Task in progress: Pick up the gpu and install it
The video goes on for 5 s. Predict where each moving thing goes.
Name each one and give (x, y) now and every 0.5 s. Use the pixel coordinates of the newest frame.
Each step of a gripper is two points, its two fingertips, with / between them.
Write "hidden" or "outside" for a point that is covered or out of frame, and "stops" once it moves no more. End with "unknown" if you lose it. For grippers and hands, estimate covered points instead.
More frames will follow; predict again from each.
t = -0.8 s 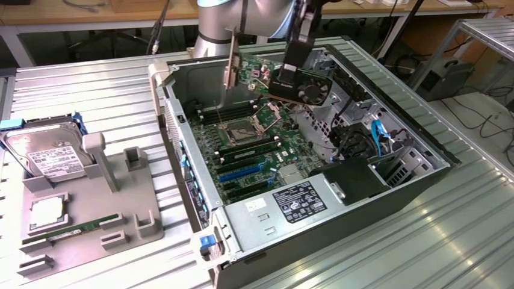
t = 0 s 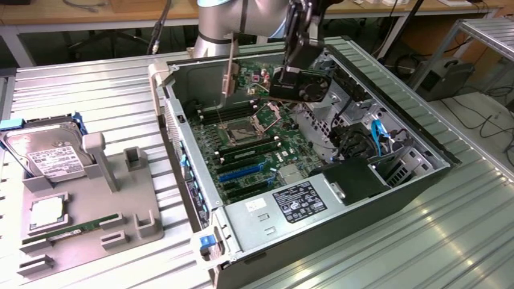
green graphics card with black fan: (277, 81) (277, 83) (277, 84) (276, 87) (275, 92) (269, 98) (264, 104) (258, 110) (257, 116) (257, 123) (256, 129)
gripper: (285, 76)/(286, 82) (285, 76)/(287, 83) (284, 78)/(288, 85) (283, 81)/(287, 87) (282, 84)/(286, 90) (277, 90)/(281, 96) (270, 95)/(274, 102) (264, 101)/(268, 108) (262, 107)/(266, 114) (262, 113)/(266, 120) (263, 121)/(267, 128)

